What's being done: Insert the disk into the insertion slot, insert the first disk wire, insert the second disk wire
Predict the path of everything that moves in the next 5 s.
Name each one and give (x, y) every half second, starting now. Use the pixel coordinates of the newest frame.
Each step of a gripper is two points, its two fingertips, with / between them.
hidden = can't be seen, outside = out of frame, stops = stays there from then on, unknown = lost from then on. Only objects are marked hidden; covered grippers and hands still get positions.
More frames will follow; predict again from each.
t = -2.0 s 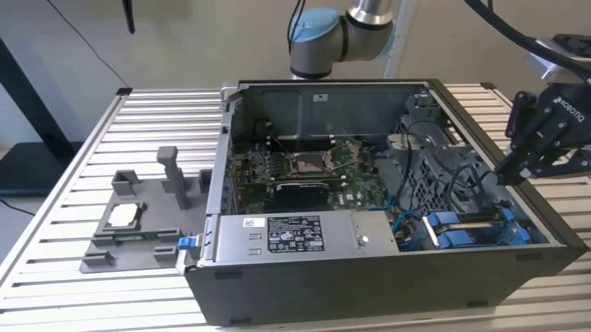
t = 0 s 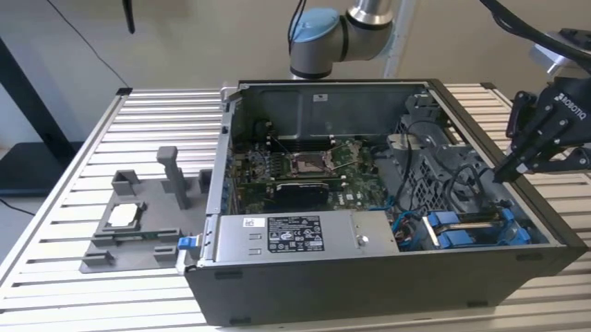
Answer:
black disk cable: (470, 185) (464, 182) (457, 178) (452, 177) (447, 176) stops
gripper: (500, 173)/(502, 176) (494, 169)/(497, 172) (486, 165)/(488, 169) (471, 166)/(473, 169) (467, 169)/(469, 173) (468, 174)/(470, 178) (468, 175)/(470, 179) stops

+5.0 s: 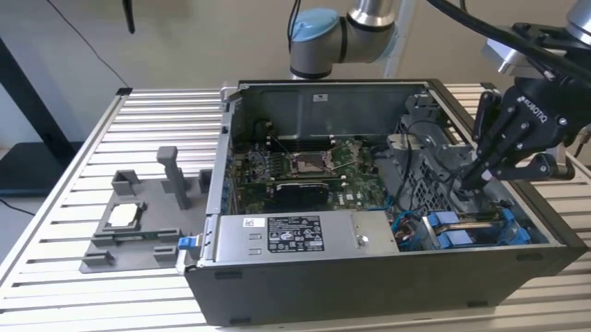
gripper: (469, 179)/(471, 183) (471, 182)/(473, 185) (474, 186)/(476, 190) (477, 190)/(479, 193) (480, 193)/(482, 196) (481, 193)/(483, 197) (481, 193)/(483, 197) (481, 194)/(483, 197) (482, 194)/(484, 198) (480, 196)/(483, 200) (478, 198)/(480, 202)

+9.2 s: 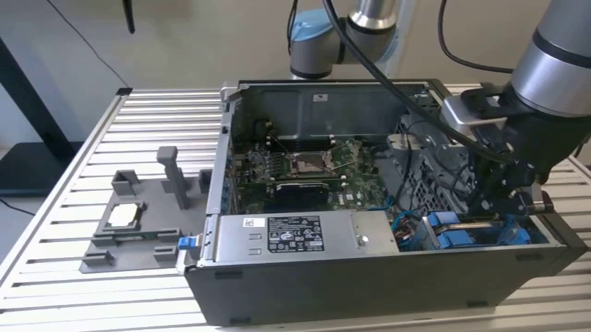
gripper: (474, 204)/(476, 207) (474, 204)/(476, 208) (473, 205)/(475, 209) (472, 207)/(474, 211) (471, 204)/(476, 213) (473, 201)/(478, 210) (473, 200)/(478, 209) (476, 194)/(480, 203) (475, 187)/(480, 196) (477, 177)/(482, 186) (474, 175)/(480, 184)

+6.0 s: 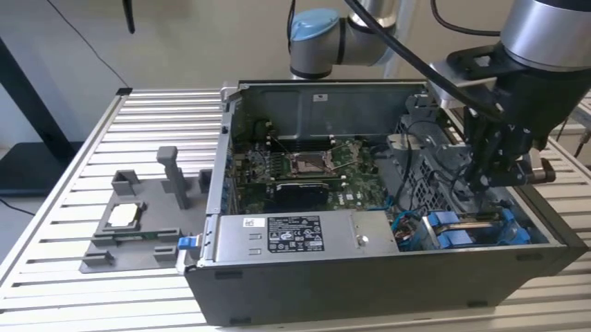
gripper: (472, 177)/(477, 186) (473, 180)/(476, 184) (474, 182)/(476, 186) (479, 189)/(481, 193) (476, 192)/(479, 195) (474, 194)/(477, 198) stops

